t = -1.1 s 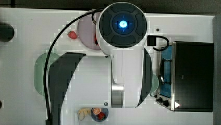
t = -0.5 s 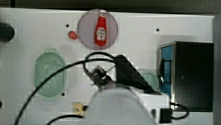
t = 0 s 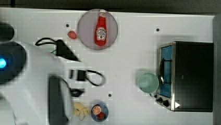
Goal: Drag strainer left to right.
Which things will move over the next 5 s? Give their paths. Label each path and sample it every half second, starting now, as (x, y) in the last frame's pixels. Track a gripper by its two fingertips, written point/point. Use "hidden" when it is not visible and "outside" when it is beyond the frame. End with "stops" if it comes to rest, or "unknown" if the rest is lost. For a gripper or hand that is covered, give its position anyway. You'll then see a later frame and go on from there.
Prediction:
green oval strainer: (50, 74) (50, 74) (50, 74) (51, 74) (52, 73) (53, 73) (59, 73) (66, 72) (79, 72) (91, 73) (98, 73)
gripper: (78, 87)/(64, 69) (44, 95)/(37, 78) (34, 92)/(30, 76) (54, 87)/(53, 73) (63, 80)/(64, 66) (60, 83)/(61, 69) (65, 83)/(67, 69) (75, 82)/(76, 68) (88, 84)/(90, 71) (103, 80)/(104, 67) (116, 81)/(117, 68)

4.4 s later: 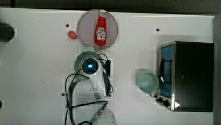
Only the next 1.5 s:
green oval strainer: (90, 73) (97, 73) (103, 73) (110, 73)
gripper: (99, 82)/(101, 68) (115, 82)/(116, 68) (119, 82)/(119, 68) (115, 85)/(112, 71)

